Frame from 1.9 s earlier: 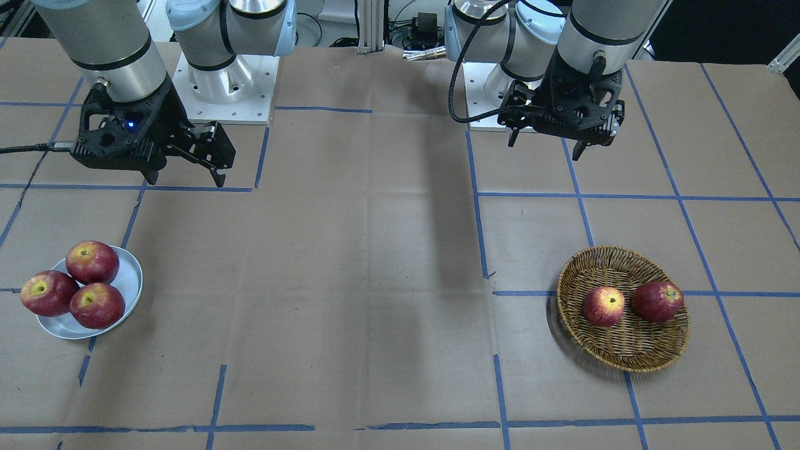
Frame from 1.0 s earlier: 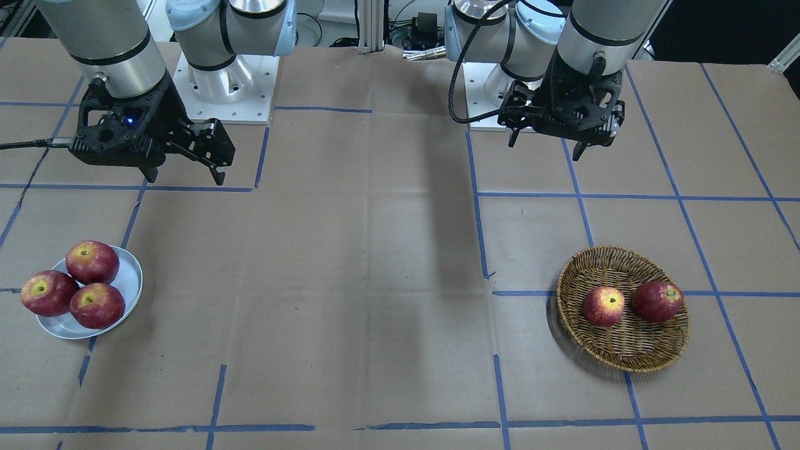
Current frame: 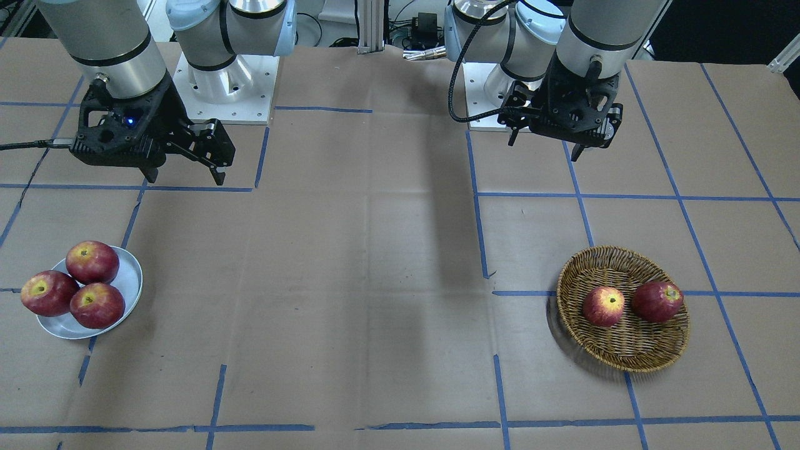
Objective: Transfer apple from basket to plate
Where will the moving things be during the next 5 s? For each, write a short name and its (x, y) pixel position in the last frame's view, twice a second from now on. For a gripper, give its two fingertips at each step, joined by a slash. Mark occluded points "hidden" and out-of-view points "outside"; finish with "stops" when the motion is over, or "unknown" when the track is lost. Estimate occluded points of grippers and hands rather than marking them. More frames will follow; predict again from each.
red-yellow apple: (604, 306) (604, 306) (604, 306) (604, 306) (604, 308) (604, 309) (599, 310) (572, 309) (545, 308) (480, 303) (410, 298)
robot's left gripper: (570, 158)/(513, 144) (572, 187)/(520, 175) (618, 228)/(570, 213) (635, 276)/(588, 259) (632, 302)/(588, 282) (627, 313)/(586, 293) (618, 313)/(588, 298) (616, 311)/(592, 298) (569, 306)/(542, 294) (467, 289)/(440, 281) (405, 292)/(379, 285)

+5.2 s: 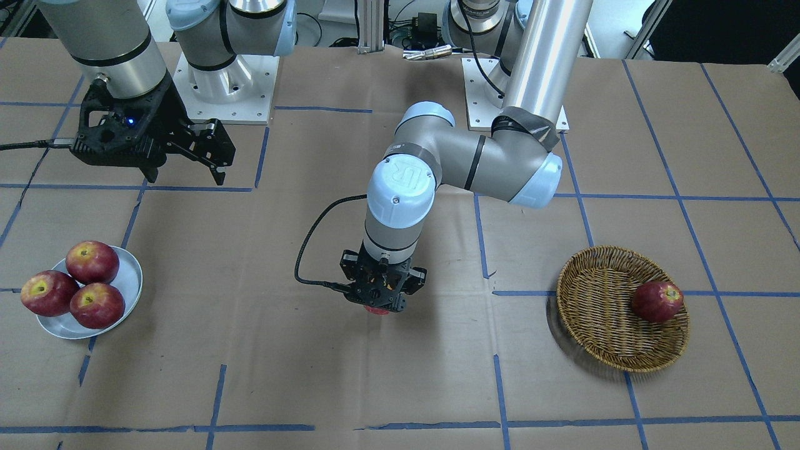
robot's left gripper: (392, 294)/(367, 287) (376, 291)/(352, 284) (375, 292)/(351, 286) (384, 293)/(340, 281) (426, 269)/(376, 258) (532, 209)/(474, 199) (577, 165)/(517, 157) stops
robot's right gripper: (219, 182)/(158, 180) (219, 182)/(158, 180) (219, 182)/(158, 180) (219, 182)/(158, 180) (220, 182)/(159, 180) (221, 181)/(160, 179) (246, 200)/(186, 196) (333, 252)/(279, 250) (374, 281)/(325, 280) (385, 294)/(340, 292) (380, 294)/(345, 293)

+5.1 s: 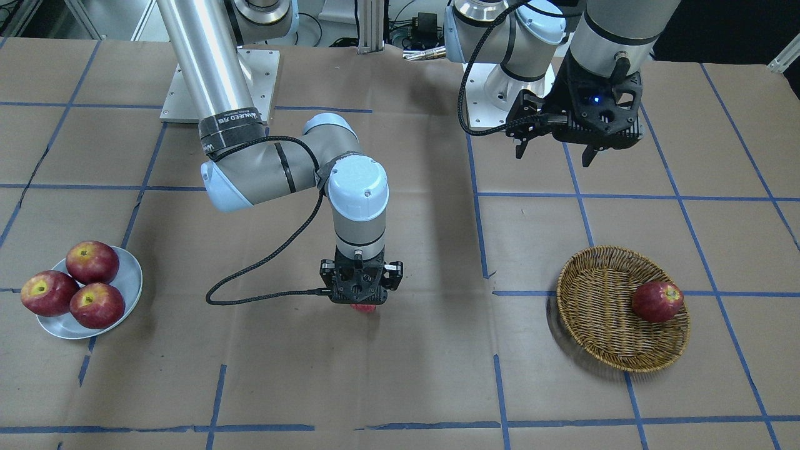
red-yellow apple: (362, 292) (280, 287) (197, 281) (120, 276) (94, 276) (68, 275) (58, 274) stops
robot's right gripper: (378, 294)/(347, 293) (370, 289)/(344, 288) (295, 279)/(266, 276) (133, 279)/(100, 278) (65, 269)/(33, 271) (71, 276)/(41, 278) (72, 280)/(39, 283) (70, 276)/(11, 281) (124, 245)/(61, 248) (203, 201)/(142, 201) (205, 186)/(141, 185)

